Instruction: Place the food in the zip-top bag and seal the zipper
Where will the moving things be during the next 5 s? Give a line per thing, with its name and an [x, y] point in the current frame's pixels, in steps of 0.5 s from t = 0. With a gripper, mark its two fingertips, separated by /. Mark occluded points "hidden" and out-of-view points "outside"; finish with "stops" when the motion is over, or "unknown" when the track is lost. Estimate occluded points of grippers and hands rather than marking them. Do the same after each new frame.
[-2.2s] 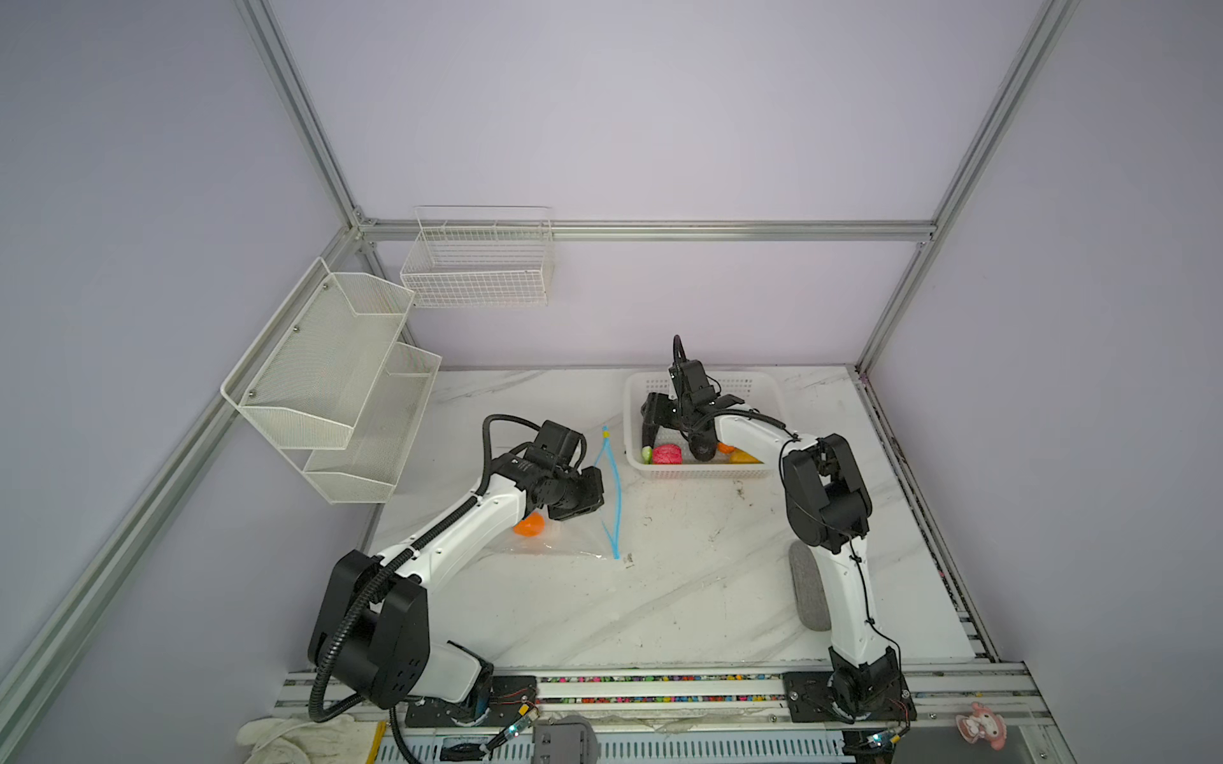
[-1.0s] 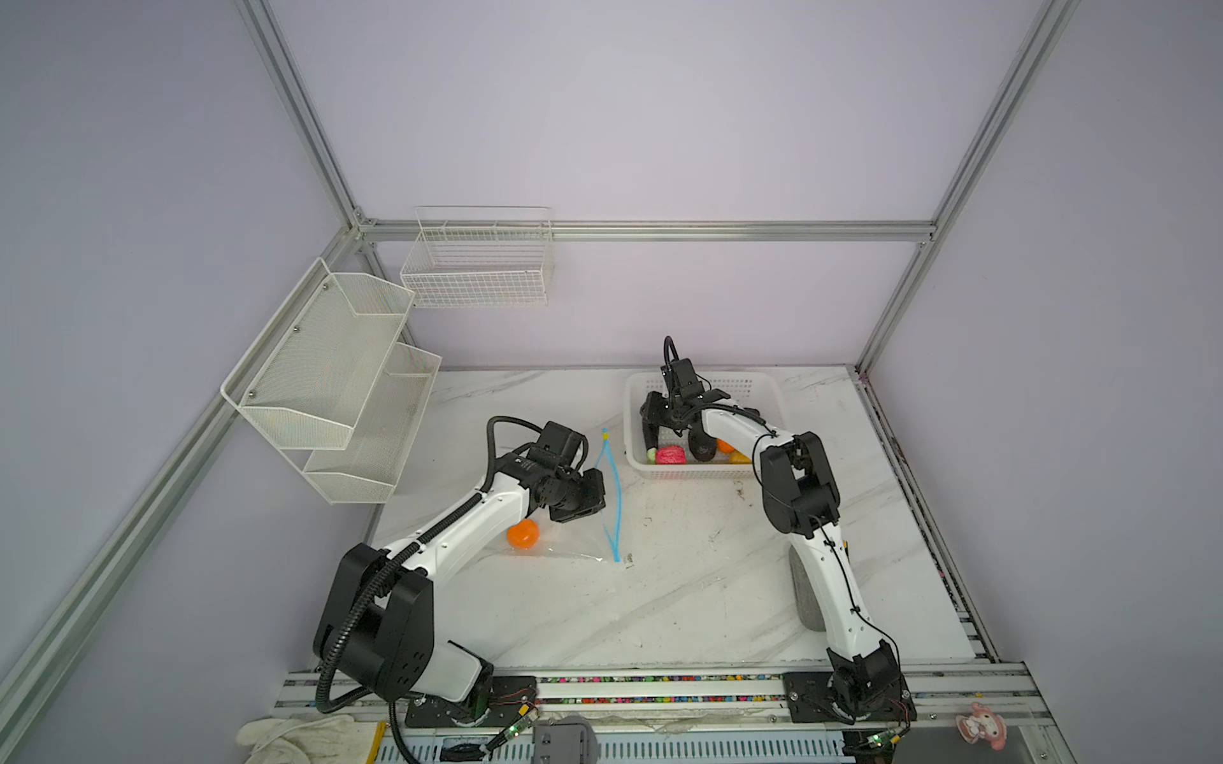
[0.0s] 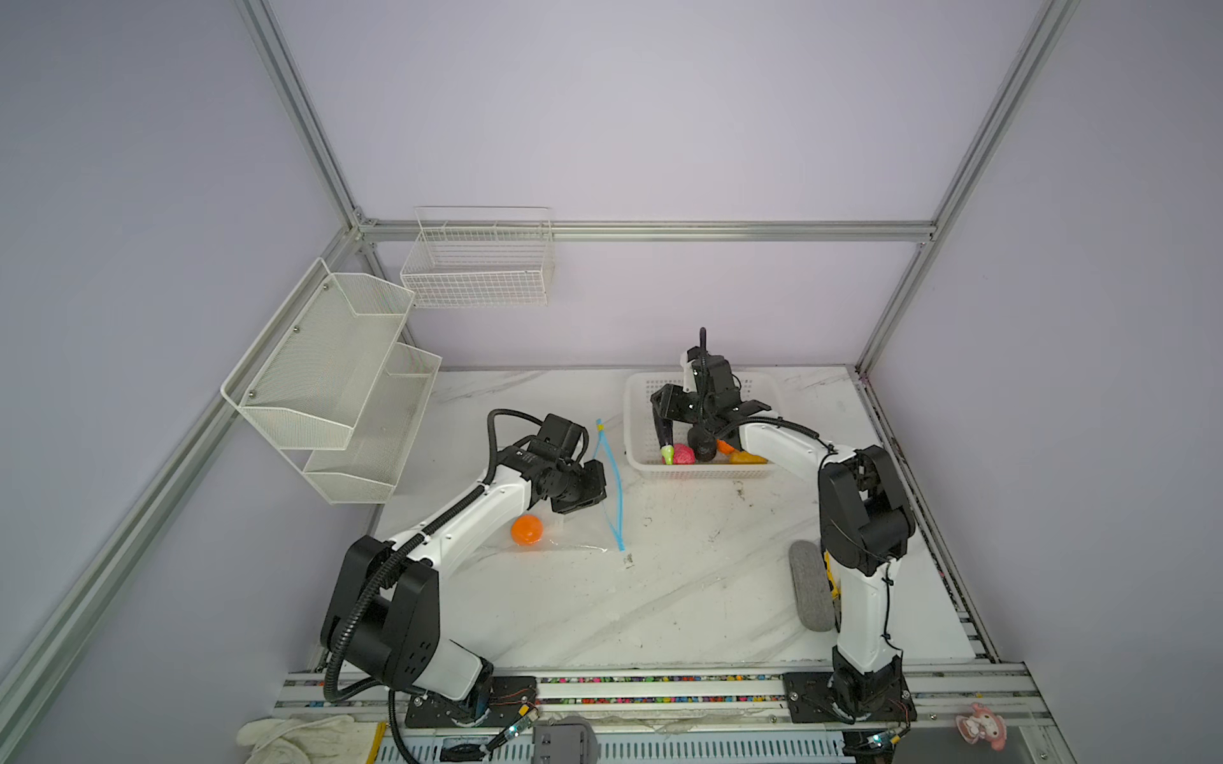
dark eggplant with green stem: [663, 426] [644, 458] [634, 451] [619, 458] [611, 468] [610, 473] stops
pink-red fruit: [682, 455] [679, 490] [678, 497] stops
white plastic basket: [705, 422] [704, 449] stops
robot's right gripper: [652, 398]/[668, 401] [632, 434]/[645, 435] [628, 418]/[640, 419] [613, 427]/[626, 427] [605, 436]/[618, 435] [602, 441]/[616, 439] [598, 451]/[615, 448] [593, 450]/[614, 447] [595, 450]/[610, 447] [585, 452]/[607, 446] [580, 451]/[607, 443]

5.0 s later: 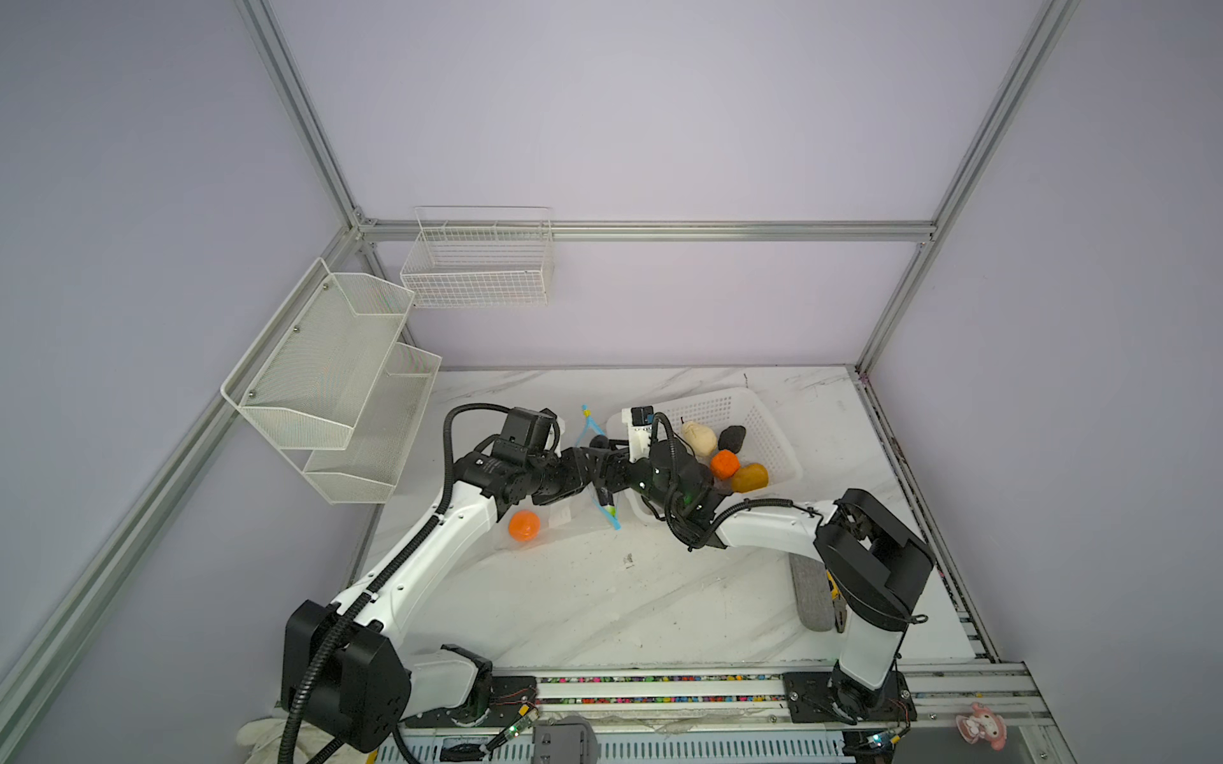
clear zip-top bag with blue zipper: [545, 481] [543, 481] [543, 481] [543, 483] [540, 480] [537, 473] [532, 469] [527, 463] [524, 462] [531, 455] [533, 455]
orange fruit: [524, 525] [522, 525] [520, 525] [520, 528] [516, 529] [518, 526] [521, 527] [518, 529] [513, 529] [505, 504] [504, 506]
dark eggplant with green stem: [602, 478] [598, 476] [594, 474] [588, 478] [582, 474] [577, 466] [572, 466] [551, 479] [515, 499] [521, 486] [523, 489]
robot's left gripper: [589, 478]/[591, 478] [587, 477]/[588, 476] [585, 475]/[587, 475] [587, 475]/[588, 475] [583, 469]/[584, 469] [576, 458]/[578, 457] [567, 453]/[568, 452] [554, 445]/[555, 444] [547, 435]/[548, 434] [559, 447]/[560, 446] [564, 449]/[565, 448]
robot's right gripper: [580, 451]/[607, 443] [583, 449]/[613, 441] [607, 453]/[635, 450] [596, 474]/[621, 471] [593, 467]/[602, 466] [578, 446]/[585, 445] [571, 435]/[578, 434] [568, 431]/[571, 430] [558, 431]/[560, 431] [578, 451]/[597, 449] [626, 426]/[646, 424]

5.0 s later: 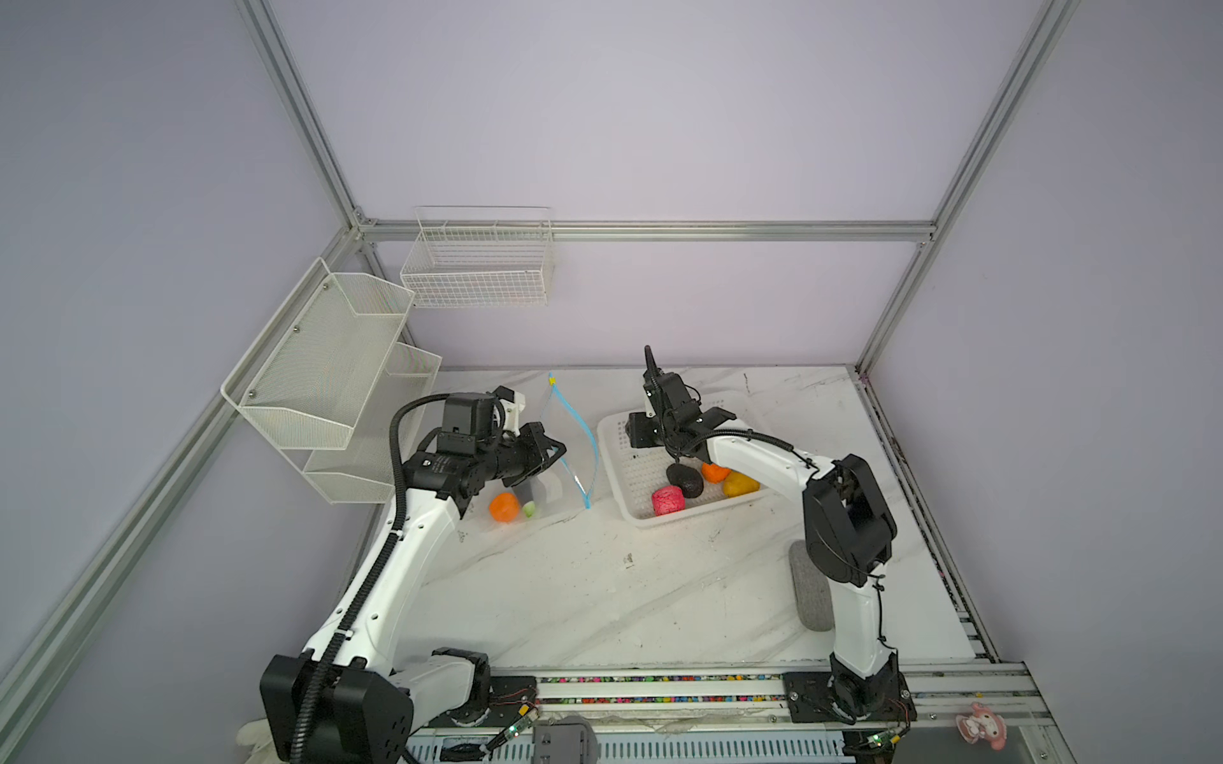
pink-red fruit: [667, 500] [663, 495] [661, 485] [661, 479] [662, 479] [664, 479] [665, 478] [648, 467] [624, 451] [600, 447] [598, 453]
robot's right gripper: [626, 428]/[646, 426] [618, 430]/[637, 428] [635, 411]/[654, 411] [659, 446]/[683, 445] [650, 469]/[678, 466] [645, 483]/[675, 479] [645, 482]/[671, 478] [639, 463]/[664, 460] [630, 436]/[651, 434] [587, 449]/[605, 442] [585, 454]/[603, 448]

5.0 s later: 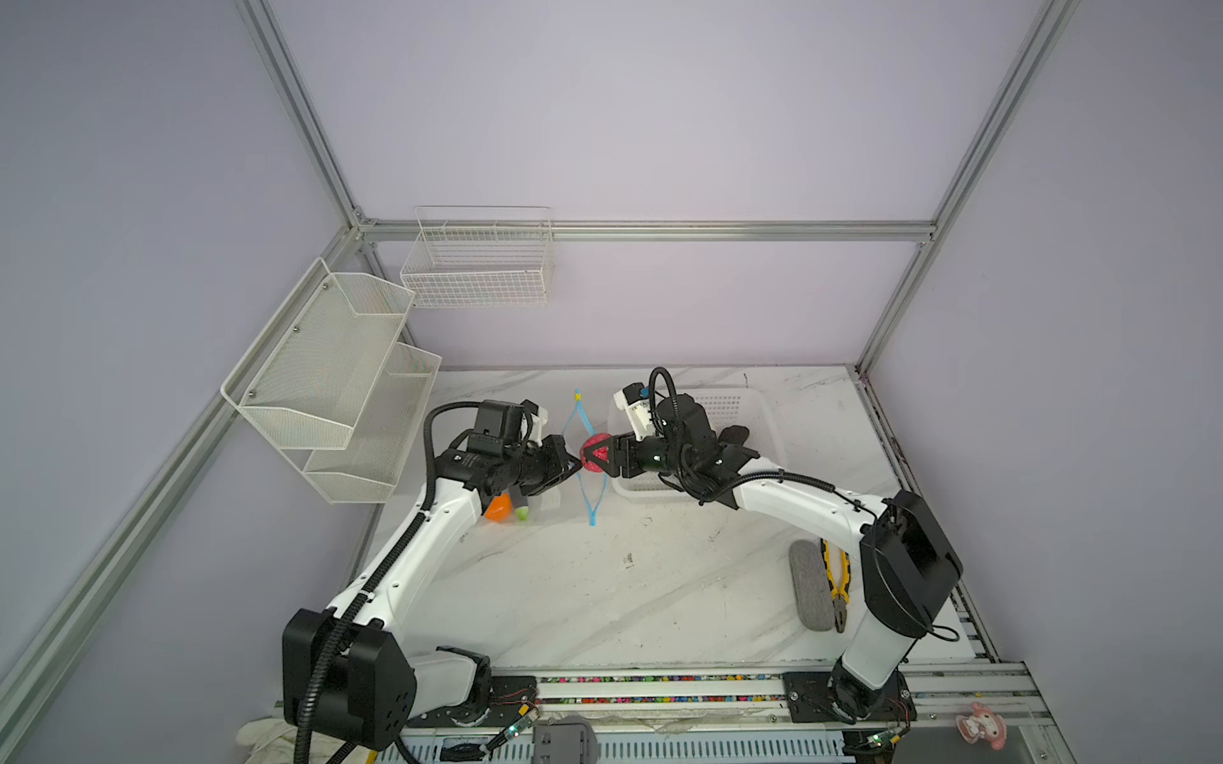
pink-red fruit: [598, 453] [598, 460] [597, 471] [586, 481] [537, 491] stops
robot's right gripper: [585, 454]/[603, 447] [585, 462]/[603, 456] [583, 467]/[602, 461] [580, 469]/[604, 461] [582, 470]/[606, 462] [615, 444]/[642, 438] [673, 420]/[700, 414] [682, 430]/[713, 422] [686, 437]/[716, 430] [685, 436]/[711, 431] [682, 438]/[706, 435]

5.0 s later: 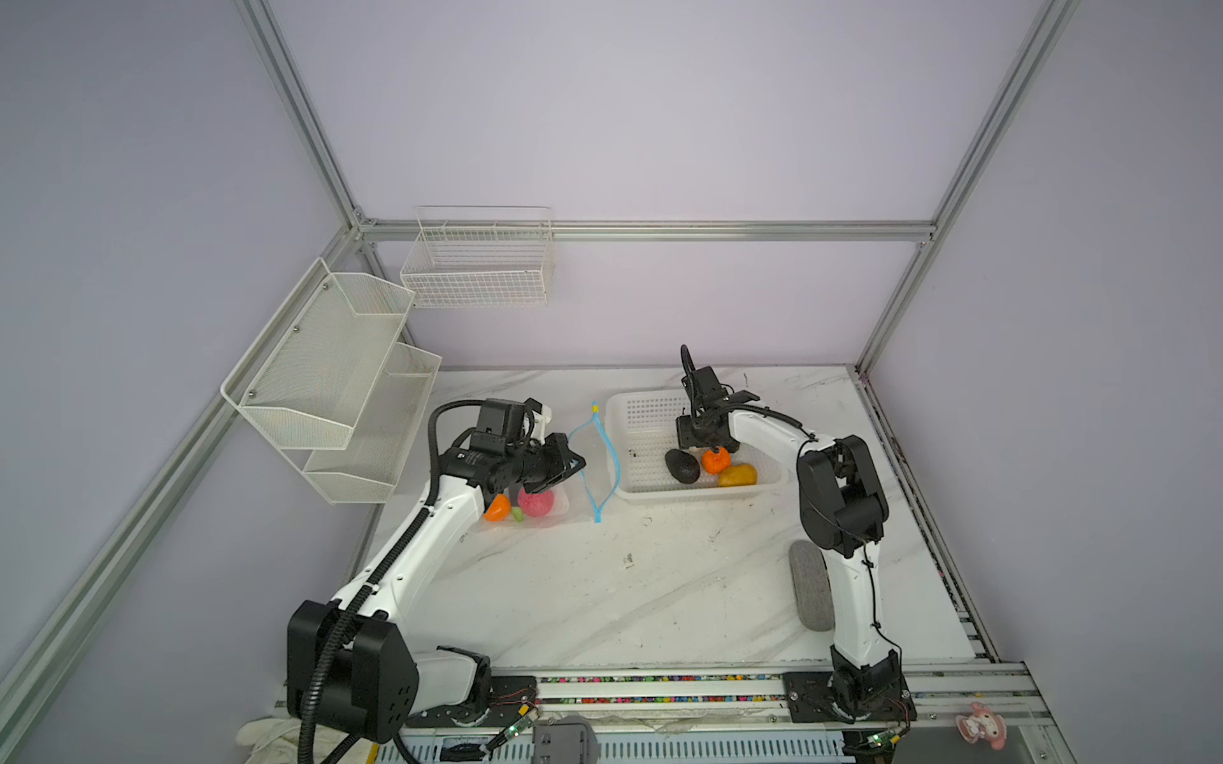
pale yellow pear: [699, 435] [694, 435] [690, 424] [651, 431] [617, 444] [602, 455] [596, 458] [592, 455] [592, 455] [563, 496] [556, 506]
robot's right gripper: [682, 438]/[706, 435] [678, 437]/[702, 439] [676, 430]/[700, 432] [637, 442]/[659, 439] [604, 461]/[624, 455] [594, 472]/[613, 464] [588, 475]/[608, 467] [584, 473]/[605, 464] [584, 473]/[607, 463] [583, 473]/[608, 462] [592, 467]/[619, 458]

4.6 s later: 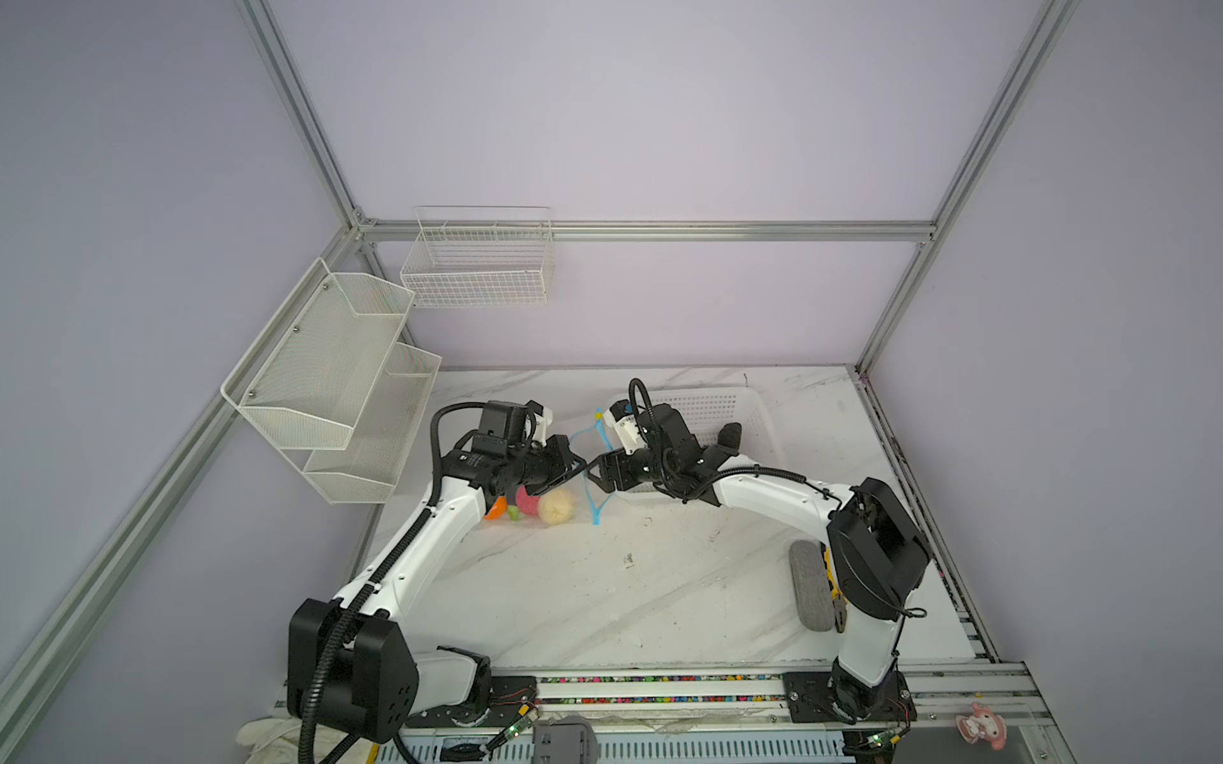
dark avocado: hidden [680, 468] [680, 468] [679, 467] [674, 466] [665, 465] [657, 464] [650, 464] [650, 466] stops
robot's right gripper: [583, 473]/[608, 462] [600, 461]/[628, 453] [649, 452]/[682, 449] [666, 465]/[699, 465] [660, 474]/[697, 473] [651, 466]/[688, 466] [643, 462]/[679, 462] [632, 453]/[666, 455] [632, 447]/[665, 448] [644, 460]/[680, 458] [645, 468]/[673, 466]

